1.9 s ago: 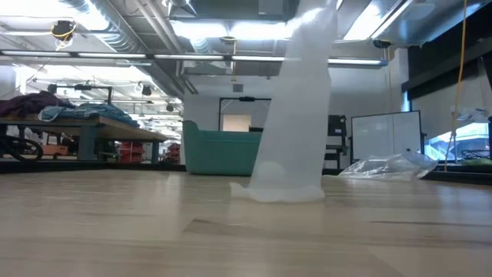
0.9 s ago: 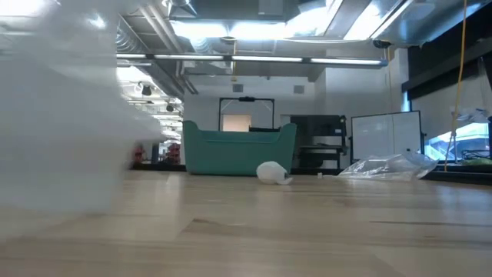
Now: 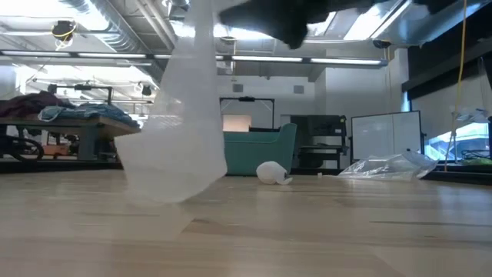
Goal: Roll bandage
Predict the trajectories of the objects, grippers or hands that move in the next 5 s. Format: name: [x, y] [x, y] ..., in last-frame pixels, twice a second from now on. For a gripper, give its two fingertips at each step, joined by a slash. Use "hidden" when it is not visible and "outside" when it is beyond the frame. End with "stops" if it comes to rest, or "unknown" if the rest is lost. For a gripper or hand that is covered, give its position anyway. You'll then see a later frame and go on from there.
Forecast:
white gauze bandage strip: [181, 123] [197, 127] [186, 125] [175, 124] [170, 123] [216, 129] [193, 131] [183, 112] [181, 94] [180, 93] [244, 94]
robot's right gripper: outside/[218, 20] [214, 18]/[214, 19] [244, 30]/[244, 34] outside outside outside outside outside outside outside outside

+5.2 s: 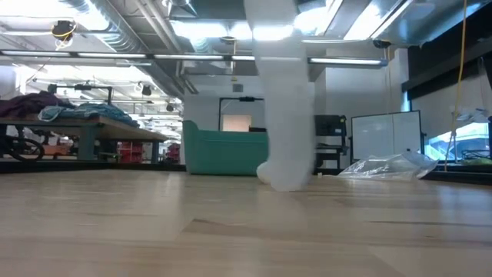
white gauze bandage strip: [286, 96] [257, 99] [205, 101] [189, 109] [171, 127] [179, 124] [180, 122] [175, 119] [175, 114] [172, 114] [164, 122]

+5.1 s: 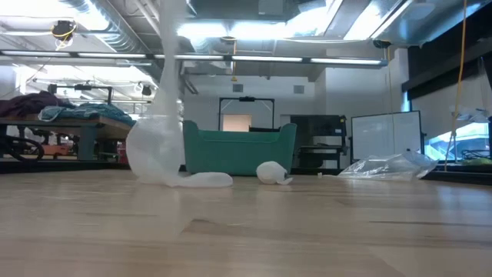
white gauze bandage strip: [163, 123] [163, 118] [164, 113] [167, 107] [191, 92] [240, 95] [238, 110] [217, 107] [195, 98] [187, 95] [199, 101]
robot's right gripper: outside outside outside outside outside outside outside outside outside [204, 2]/[216, 23] outside

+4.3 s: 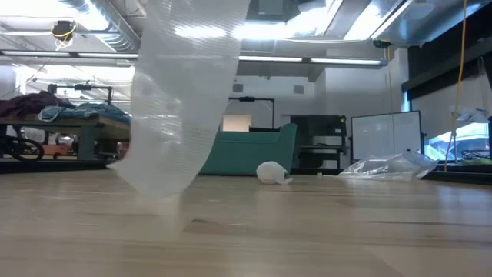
white gauze bandage strip: [181, 92] [194, 98] [207, 104] [212, 108] [209, 107] [206, 106] [203, 106] [205, 94] [218, 63] [229, 38] hidden
robot's right gripper: outside outside/[229, 6] outside/[232, 14] outside/[270, 10] outside outside/[307, 27] [265, 17]/[260, 53] outside/[252, 21] outside outside outside

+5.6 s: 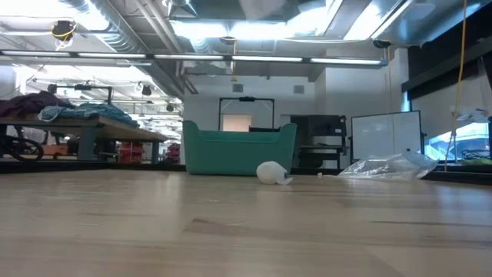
white gauze bandage strip: [261, 4] [275, 17] [272, 5] [184, 112] [148, 83] [153, 68] [148, 63] [116, 56] [170, 71] [161, 73] [186, 63]
robot's right gripper: [276, 3]/[276, 3] [296, 30]/[297, 39] outside outside/[332, 3] outside outside outside outside outside outside [261, 25]/[252, 43]

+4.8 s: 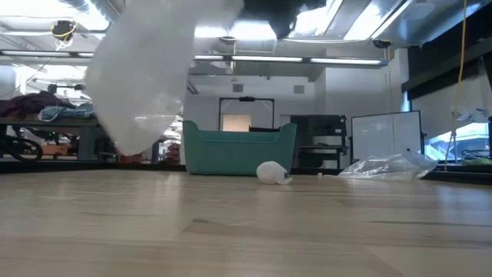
white gauze bandage strip: [146, 68] [246, 57] [151, 64] [115, 62] [95, 58] [65, 63] [85, 79] [77, 87] [71, 79] [116, 62] [246, 40]
robot's right gripper: outside/[226, 10] outside outside outside outside outside outside outside outside [237, 27]/[237, 27] [302, 94]/[302, 94]

